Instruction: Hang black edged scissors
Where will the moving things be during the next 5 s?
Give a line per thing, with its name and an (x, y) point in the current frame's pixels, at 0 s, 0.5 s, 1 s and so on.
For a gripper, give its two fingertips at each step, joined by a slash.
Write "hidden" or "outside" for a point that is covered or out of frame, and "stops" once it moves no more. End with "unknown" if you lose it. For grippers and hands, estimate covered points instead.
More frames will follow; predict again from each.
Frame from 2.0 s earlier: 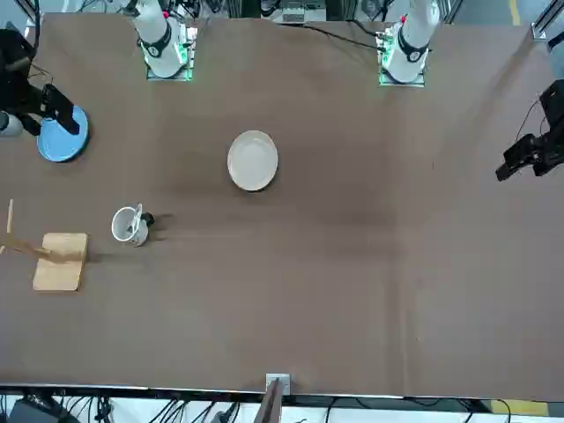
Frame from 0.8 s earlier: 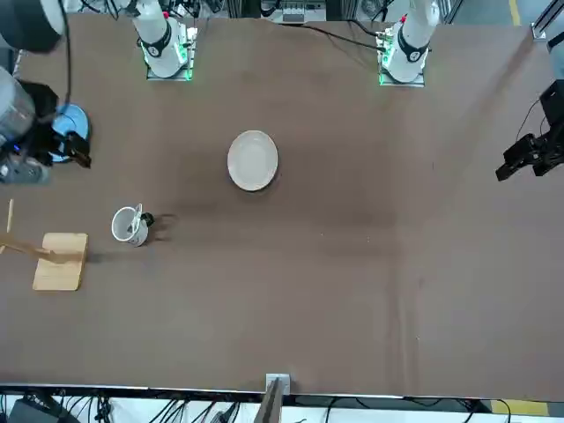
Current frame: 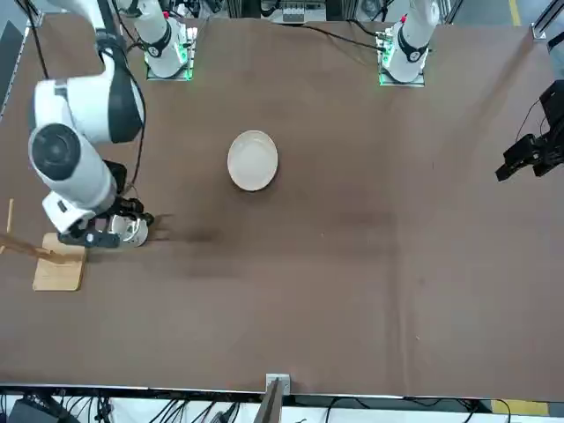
white-handled scissors with black blades: (135, 221) hidden hidden hidden hidden hidden hidden hidden (138, 230) (126, 234) (88, 234)
white mug with black handle: (131, 226) (131, 226) hidden hidden hidden (131, 226) (131, 226) (132, 227) (132, 230) (128, 236) (126, 237)
left gripper: (148, 219)/(113, 218) (165, 221)/(132, 219) (162, 216)/(133, 213) (157, 216)/(131, 212) (152, 216)/(134, 213) (148, 217)/(138, 214) (145, 217)/(139, 215) (145, 218)/(139, 216) (145, 221)/(139, 219) (134, 221)/(128, 221) (94, 217)/(89, 221)

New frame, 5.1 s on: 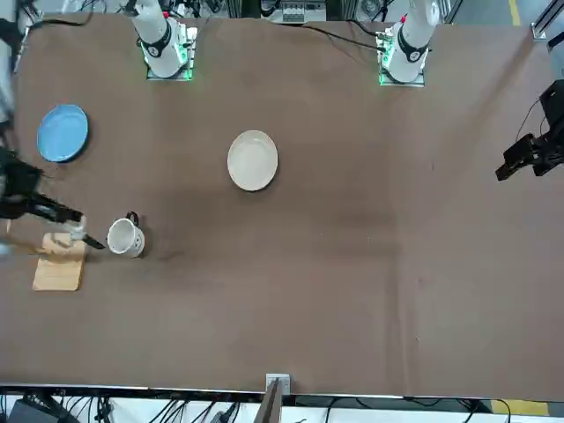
white-handled scissors with black blades: (77, 234) (26, 226) (23, 224) (19, 224) (21, 225) (28, 228) (30, 230) (25, 230) (21, 230) (17, 230) (16, 229)
left gripper: (82, 215)/(78, 220) (20, 201)/(18, 207) (18, 200)/(15, 206) (13, 198)/(11, 205) (15, 199)/(12, 206) (21, 202)/(19, 210) (23, 204)/(21, 211) (18, 204)/(15, 211) (13, 204)/(10, 211) (8, 204)/(6, 211) (7, 203)/(5, 211)

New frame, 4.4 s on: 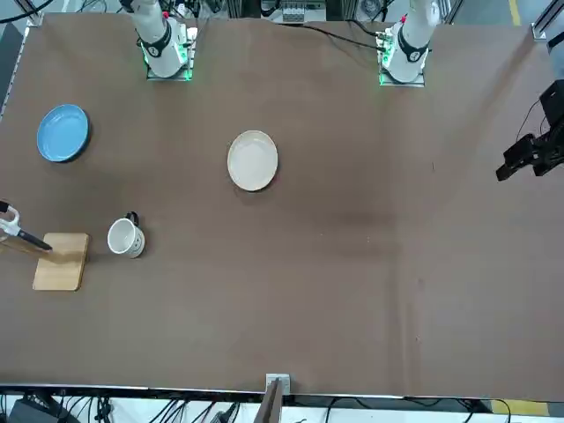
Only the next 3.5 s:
left gripper: (9, 204)/(6, 211) (7, 204)/(5, 211) (6, 203)/(4, 211) (7, 203)/(4, 210) (9, 202)/(6, 209) (14, 201)/(10, 208) (46, 169)/(4, 168) (67, 138)/(26, 138)

